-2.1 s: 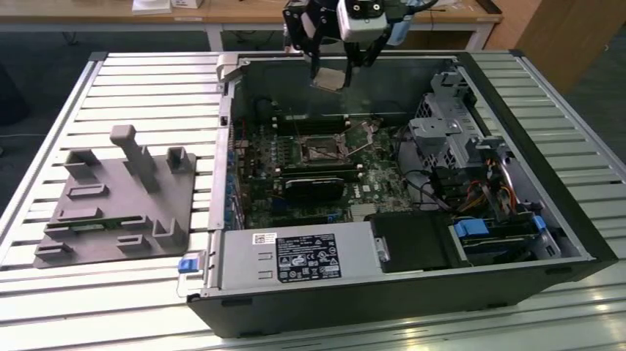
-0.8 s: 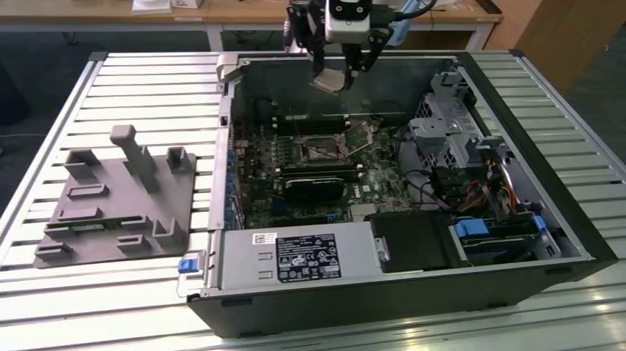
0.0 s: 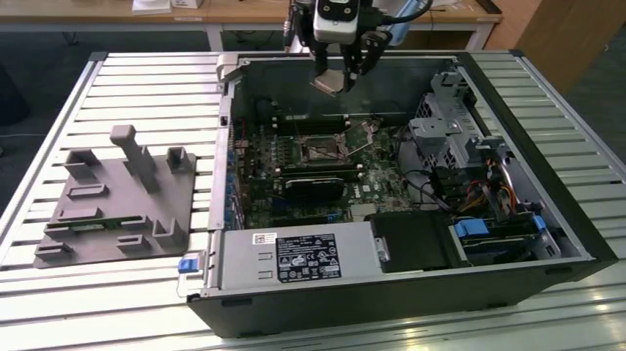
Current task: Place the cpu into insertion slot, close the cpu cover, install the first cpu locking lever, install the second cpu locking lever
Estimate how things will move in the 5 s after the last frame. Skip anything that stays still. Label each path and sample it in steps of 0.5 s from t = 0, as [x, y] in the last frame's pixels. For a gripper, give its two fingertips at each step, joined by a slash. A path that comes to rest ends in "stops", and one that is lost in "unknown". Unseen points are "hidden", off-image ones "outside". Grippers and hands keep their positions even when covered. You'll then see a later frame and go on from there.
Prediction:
silver cpu chip: [331, 82] [331, 82] [331, 83] [331, 84] [332, 84] [332, 86] [332, 87] [332, 89] [331, 91] [329, 94] [327, 98]
gripper: [345, 96]/[322, 83] [345, 97]/[324, 83] [345, 98]/[325, 83] [345, 99]/[327, 83] [344, 101]/[328, 84] [344, 102]/[330, 85] [343, 104]/[331, 86] [342, 106]/[332, 88] [340, 109]/[332, 91] [338, 113]/[331, 94] [336, 116]/[329, 97]

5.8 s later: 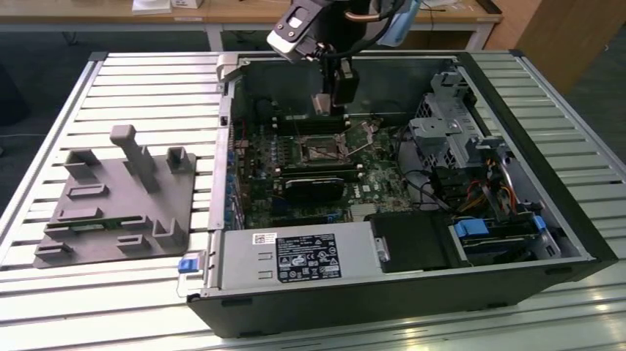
silver cpu chip: [327, 103] [326, 105] [325, 108] [325, 111] [324, 113] [324, 115] [323, 117] [323, 120] [323, 121] stops
gripper: [335, 121]/[328, 103] [334, 123]/[328, 105] [334, 125]/[328, 107] [333, 129]/[327, 111] [332, 129]/[326, 111] [331, 130]/[326, 112] [330, 132]/[326, 115] [329, 135]/[325, 118] [329, 137]/[325, 120] [330, 140]/[326, 123] [330, 143]/[326, 126]

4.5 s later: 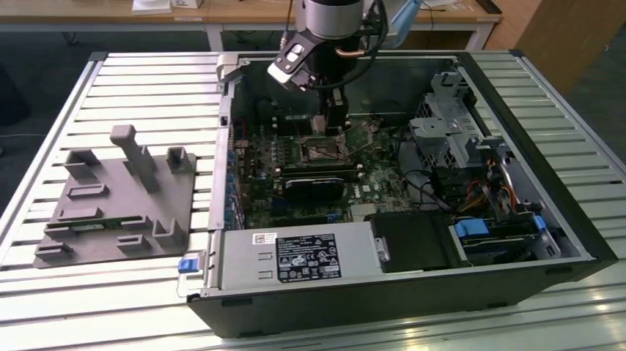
silver cpu chip: [323, 123] [323, 126] [323, 129] [323, 131] [323, 133] [323, 135] [323, 137] [323, 140] [322, 142] stops
gripper: [330, 140]/[326, 123] [330, 143]/[326, 126] [330, 146]/[325, 129] [329, 147]/[325, 130] [330, 148]/[325, 132] [329, 151]/[325, 134] [329, 153]/[325, 137] [328, 155]/[324, 138] [327, 157]/[324, 141] stops

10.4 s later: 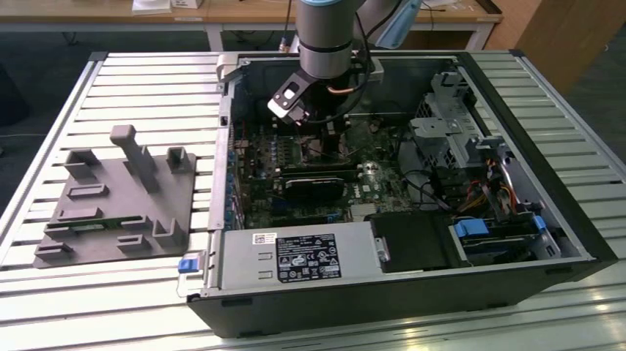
gripper: [326, 162]/[322, 143] [326, 161]/[322, 145] [326, 161]/[322, 145] [326, 162]/[322, 143] [326, 158]/[322, 139] [327, 155]/[323, 137] [325, 152]/[323, 143] [324, 148]/[324, 145] [324, 146]/[324, 145] stops

